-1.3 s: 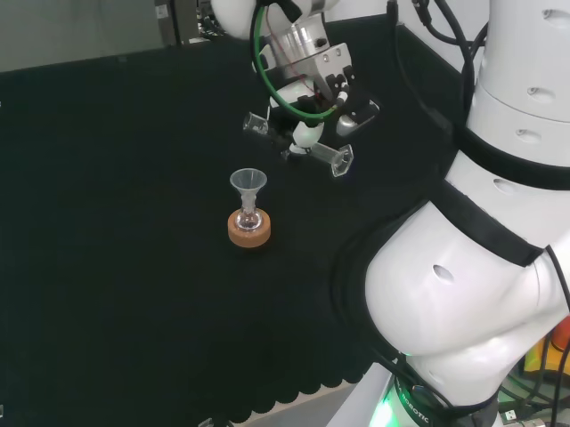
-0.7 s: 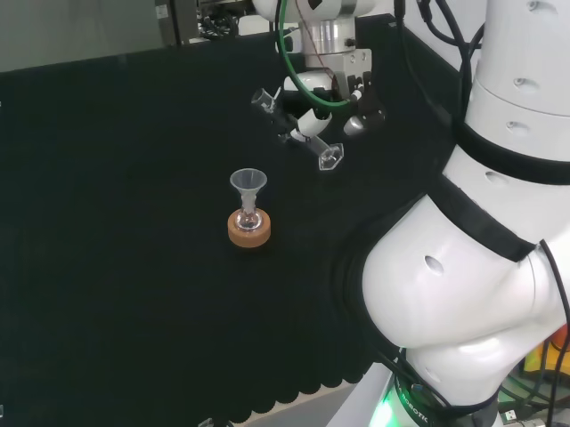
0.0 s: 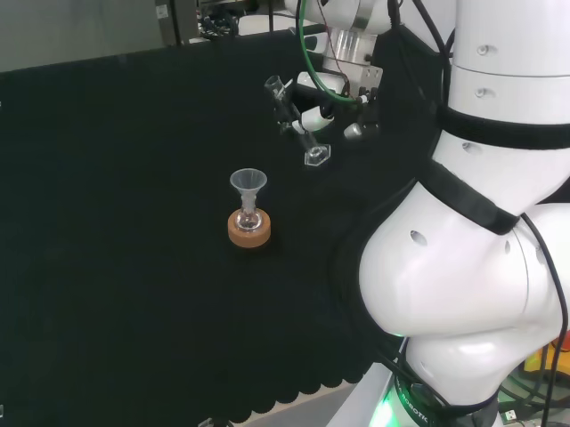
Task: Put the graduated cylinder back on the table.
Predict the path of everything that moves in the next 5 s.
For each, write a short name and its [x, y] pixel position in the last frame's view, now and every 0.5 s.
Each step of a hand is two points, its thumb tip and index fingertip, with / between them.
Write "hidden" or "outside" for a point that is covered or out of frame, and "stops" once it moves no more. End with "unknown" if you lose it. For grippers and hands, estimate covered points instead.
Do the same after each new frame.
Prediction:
clear glass graduated cylinder: [297, 122] [299, 114] [301, 113] [303, 113] [305, 111] stops
five-fingered robot hand: [283, 129]/[277, 109] [286, 120]/[282, 101] [289, 121]/[286, 103] [292, 123]/[289, 104] [293, 121]/[291, 102] [295, 120]/[291, 103] [298, 118]/[290, 99] [298, 114]/[291, 87] [304, 108]/[302, 73] [319, 93]/[318, 54] [329, 83]/[329, 42]

